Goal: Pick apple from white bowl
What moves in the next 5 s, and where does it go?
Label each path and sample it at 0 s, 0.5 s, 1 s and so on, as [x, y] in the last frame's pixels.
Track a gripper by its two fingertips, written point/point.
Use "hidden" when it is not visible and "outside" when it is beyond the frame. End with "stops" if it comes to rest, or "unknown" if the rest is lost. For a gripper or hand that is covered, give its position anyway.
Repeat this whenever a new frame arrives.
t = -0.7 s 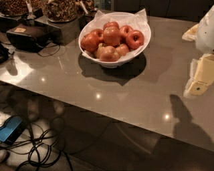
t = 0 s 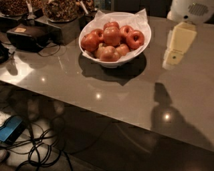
robot gripper: [168, 68]/[169, 17] [165, 66]/[167, 14] [151, 57]/[154, 10] [131, 46]/[136, 5] [118, 38]/[126, 5] [112, 33]/[121, 7] [111, 31]/[122, 12] [109, 33]/[121, 16] [107, 35]/[121, 19] [106, 37]/[121, 22] [106, 39]/[121, 25]

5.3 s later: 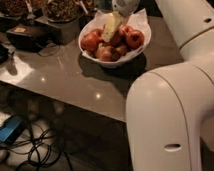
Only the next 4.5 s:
red apple: [112, 36] [112, 36] [112, 36] [112, 36] [112, 37] [112, 37] [111, 35] [111, 31] [112, 23] [110, 13]
robot gripper: [106, 40]/[121, 27] [106, 42]/[121, 28] [105, 43]/[120, 29] [105, 43]/[119, 30] [105, 44]/[117, 32] [106, 44]/[116, 32] [105, 43]/[115, 31] [104, 38]/[115, 26] [105, 28]/[116, 17] [101, 19]/[115, 7]

